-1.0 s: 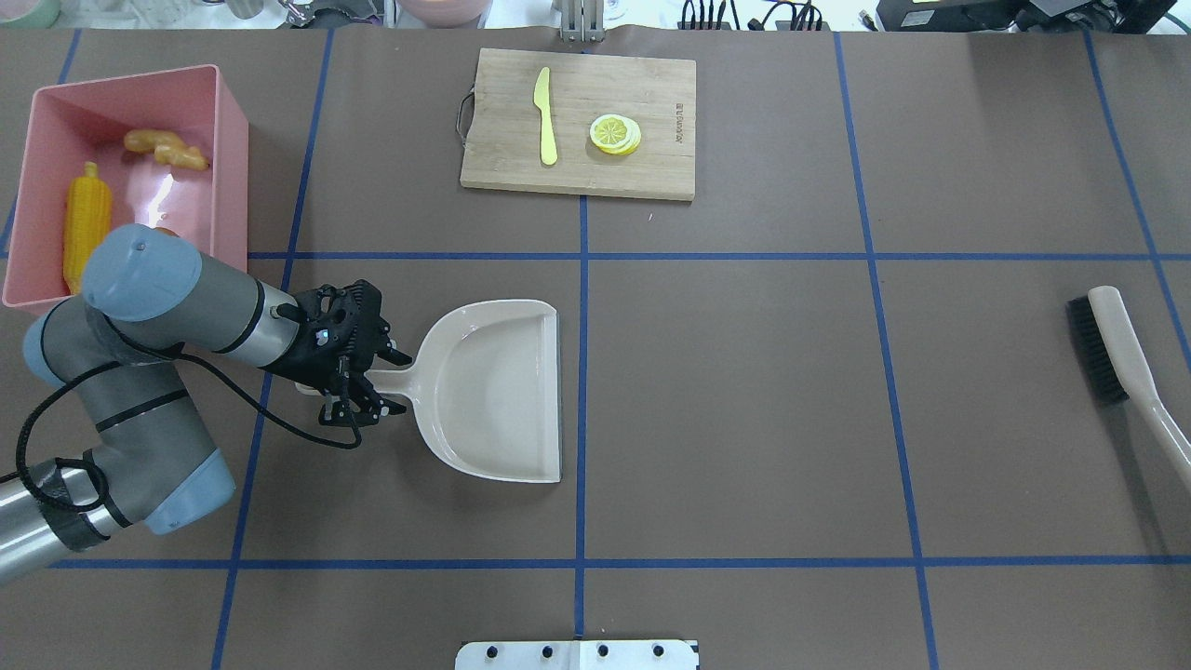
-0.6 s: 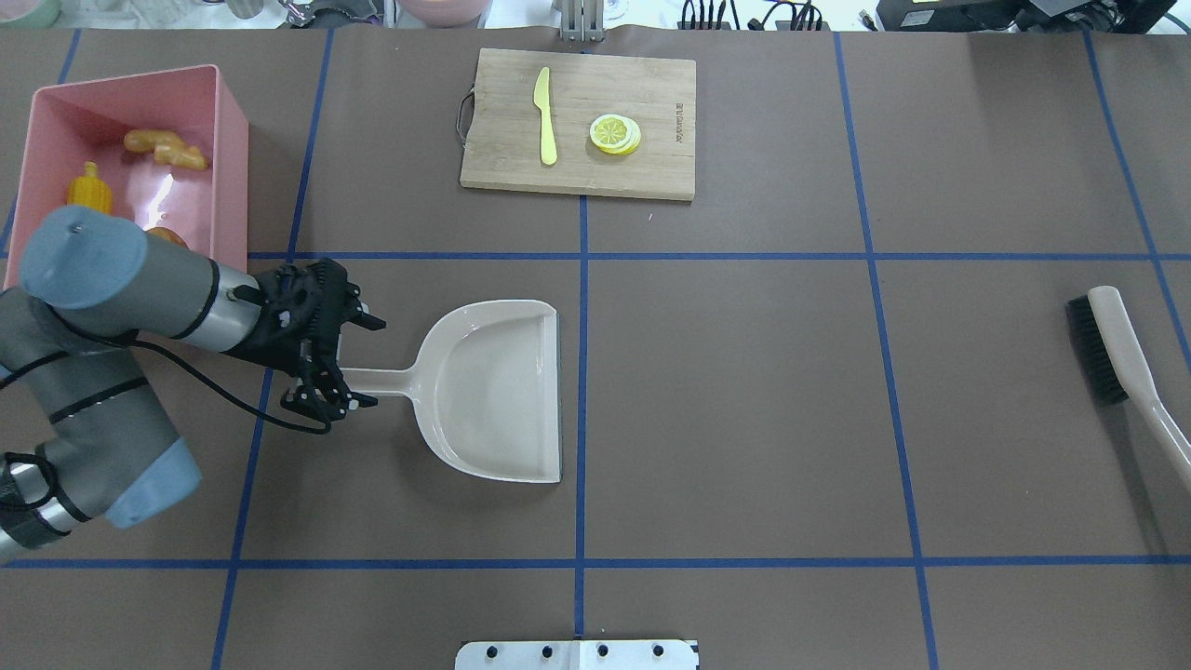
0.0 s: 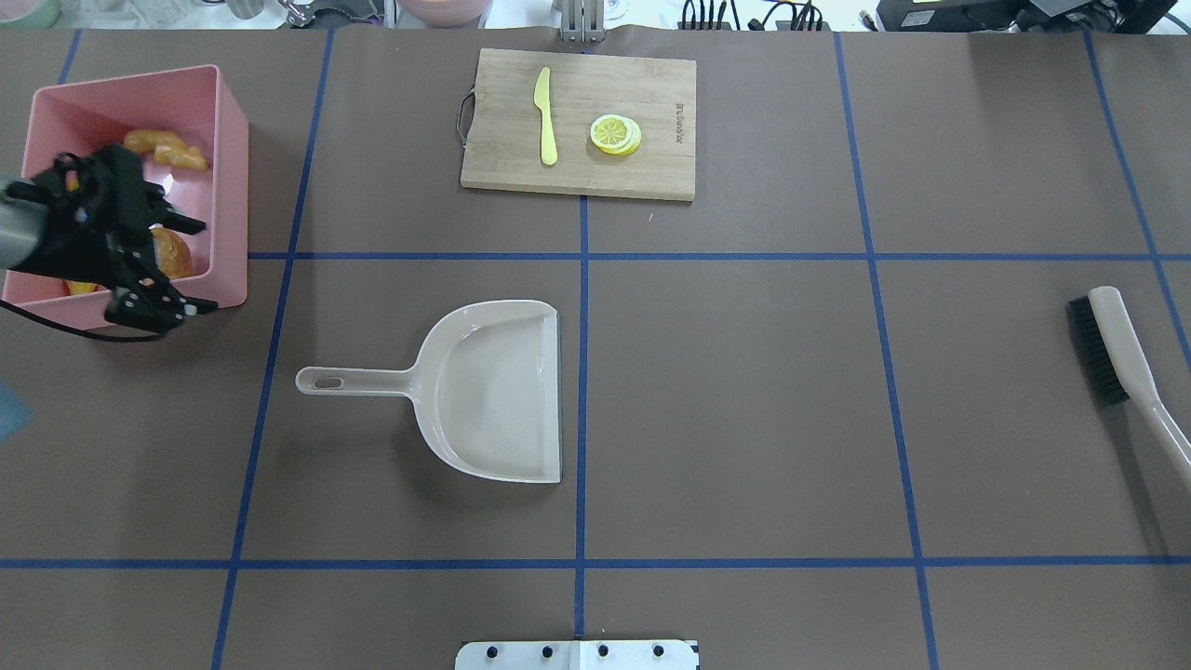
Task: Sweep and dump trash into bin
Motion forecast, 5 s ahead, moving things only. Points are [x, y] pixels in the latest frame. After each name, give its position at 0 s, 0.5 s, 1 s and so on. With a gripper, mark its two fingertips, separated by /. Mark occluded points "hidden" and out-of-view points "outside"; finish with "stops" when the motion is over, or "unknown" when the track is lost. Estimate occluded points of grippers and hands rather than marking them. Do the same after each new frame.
robot's left gripper: [193, 229]/[205, 302] outside outside outside outside outside outside outside stops

